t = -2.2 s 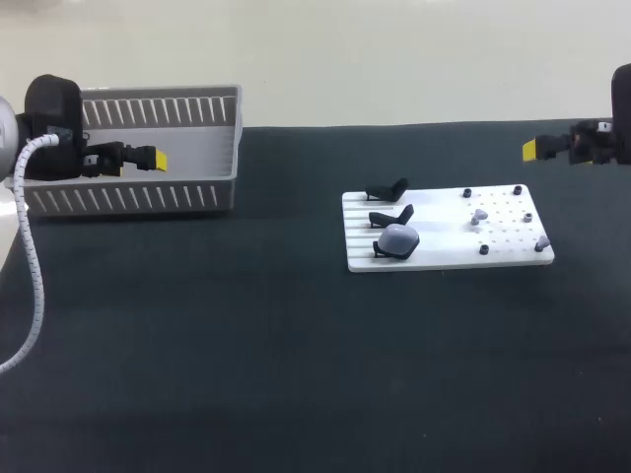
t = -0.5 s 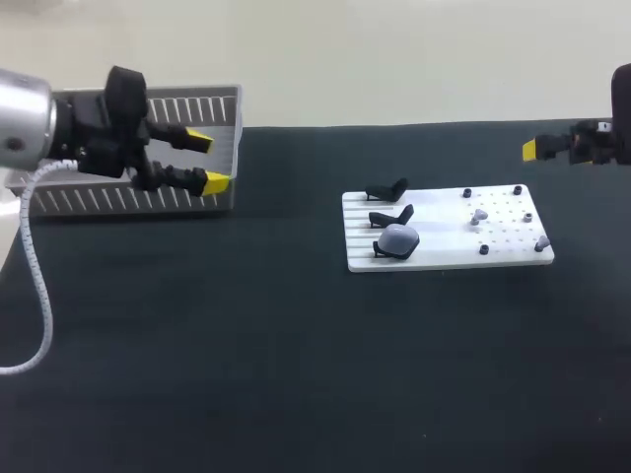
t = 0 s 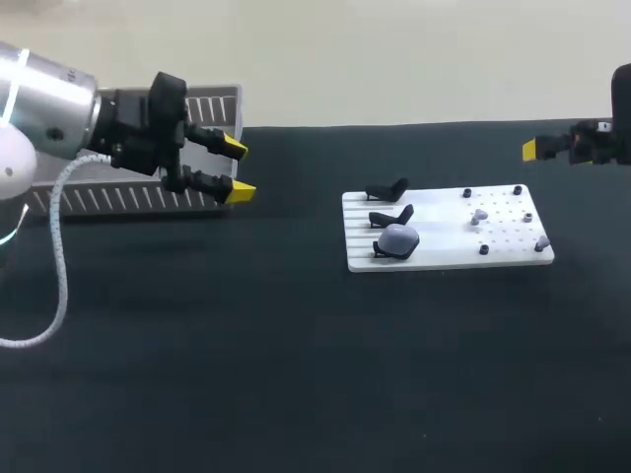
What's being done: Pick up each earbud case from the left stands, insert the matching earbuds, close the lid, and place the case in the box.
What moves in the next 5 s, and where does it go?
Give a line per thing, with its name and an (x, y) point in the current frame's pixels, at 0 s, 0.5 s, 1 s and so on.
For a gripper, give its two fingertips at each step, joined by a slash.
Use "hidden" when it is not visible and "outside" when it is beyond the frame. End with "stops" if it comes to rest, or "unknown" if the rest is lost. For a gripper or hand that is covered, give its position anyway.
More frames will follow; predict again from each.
robot's left gripper: (242, 156)/(250, 195) (245, 155)/(252, 193) (287, 168)/(289, 207) (317, 182)/(315, 221) (329, 204)/(326, 243) (349, 209)/(345, 250) (361, 218)/(359, 249) (369, 229)/(368, 255) (376, 230)/(375, 255) (382, 231)/(380, 255) (388, 232)/(386, 253)

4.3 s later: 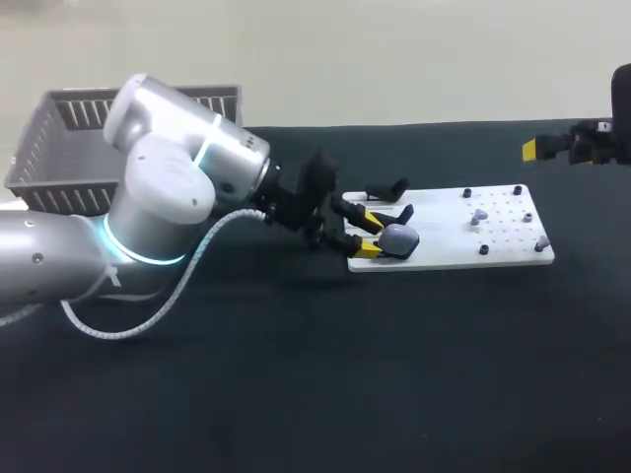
lavender earbud case: (398, 239) (398, 239) (398, 239) (398, 239) (399, 239) (392, 220) (371, 182) (370, 182) (375, 186) stops
robot's left gripper: (380, 232)/(378, 255) (385, 231)/(384, 253) (391, 235)/(388, 254) (391, 237)/(389, 255) (393, 239)/(391, 252) (388, 217)/(386, 231) (363, 180)/(361, 194) (370, 185)/(367, 200) stops
robot's right gripper: (526, 155)/(570, 159) (526, 155)/(570, 159) (526, 155)/(570, 159) (526, 155)/(570, 159) (526, 155)/(570, 159) (526, 155)/(570, 159) (526, 155)/(570, 159) (526, 155)/(570, 159) (526, 155)/(570, 159) (522, 153)/(565, 153) (485, 176)/(528, 167)

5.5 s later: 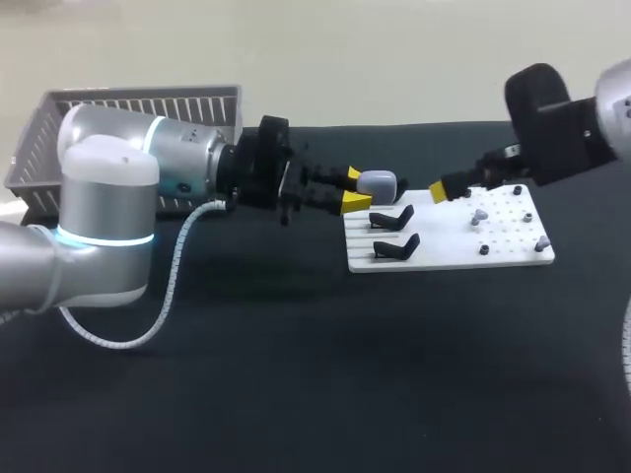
robot's right gripper: (435, 196)/(479, 182) (402, 201)/(444, 185) (387, 202)/(428, 187) (380, 197)/(422, 183) (384, 189)/(426, 177) (411, 180)/(455, 161) (495, 220)/(551, 198) (521, 247)/(578, 224) (522, 255)/(569, 237) (534, 250)/(561, 241) (538, 249)/(562, 242)

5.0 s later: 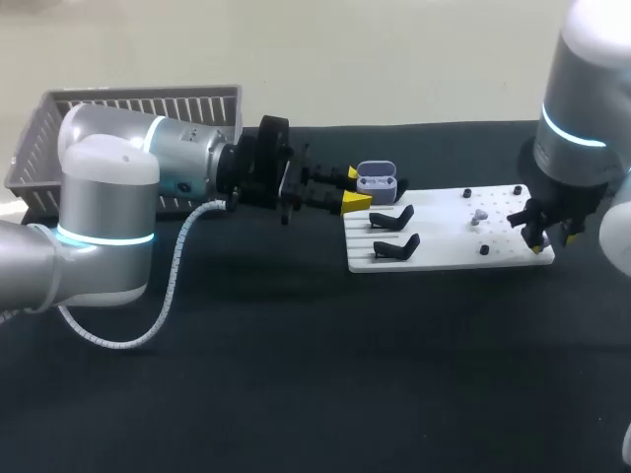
lavender earbud case: (377, 183) (377, 183) (377, 183) (377, 183) (377, 183) (377, 183) (377, 183) (377, 185) (381, 192) (393, 200) (401, 202)
lavender earbud: (542, 242) (542, 242) (546, 243) (542, 238) (525, 225) (507, 218) (483, 209) (447, 195) (442, 191) (438, 187) (433, 186)
robot's left gripper: (373, 187)/(370, 202) (373, 187)/(370, 202) (373, 187)/(370, 202) (373, 187)/(370, 202) (373, 187)/(370, 202) (373, 187)/(370, 202) (373, 187)/(370, 202) (373, 187)/(370, 202) (377, 196)/(374, 211) (392, 204)/(389, 219) (401, 207)/(398, 222)
robot's right gripper: (538, 249)/(562, 242) (538, 248)/(560, 241) (542, 247)/(552, 243) (538, 238)/(549, 236) (514, 227)/(526, 224) (504, 219)/(517, 217) (478, 212)/(491, 212) (443, 197)/(456, 198) (440, 195)/(454, 195) (436, 188)/(450, 191) (430, 188)/(443, 192)

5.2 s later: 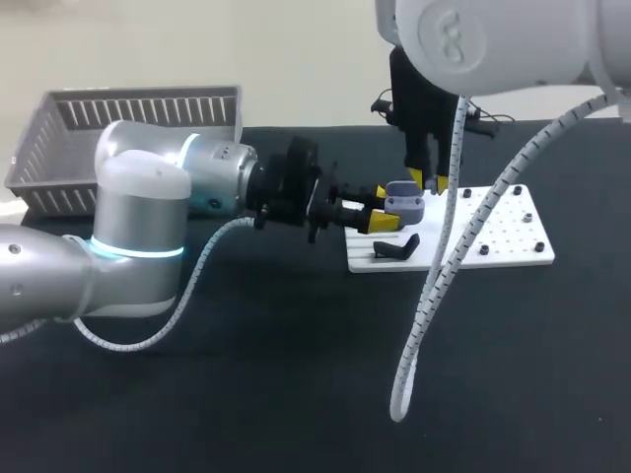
lavender earbud: (431, 186) (432, 184) (422, 185) (411, 186) (410, 190) (410, 193) (412, 194) (413, 198) stops
robot's right gripper: (430, 188)/(442, 191) (432, 186)/(443, 190) (418, 183)/(428, 188) (414, 188)/(424, 193) (410, 192)/(419, 197) (412, 195)/(421, 200) (414, 196)/(424, 201) (410, 198)/(421, 204) (401, 179)/(455, 202) (471, 170)/(539, 200) (496, 157)/(559, 193)

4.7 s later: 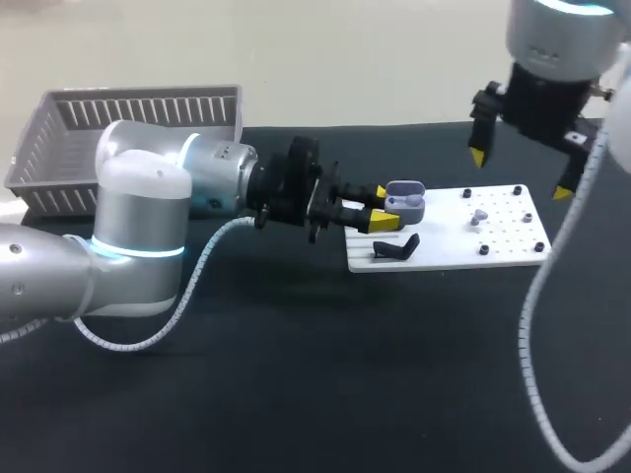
lavender earbud: (479, 216) (479, 216) (479, 216) (479, 216) (479, 216) (479, 216) (479, 216) (479, 216) (480, 216) (484, 211) (495, 192)
robot's right gripper: (488, 166)/(556, 196) (497, 157)/(559, 195) (499, 180)/(566, 200) (489, 188)/(545, 198) (480, 203)/(507, 205) (471, 211)/(497, 213) (472, 218)/(498, 220) (474, 217)/(495, 219) (474, 217)/(491, 219) (478, 219)/(489, 220) (491, 196)/(502, 198)

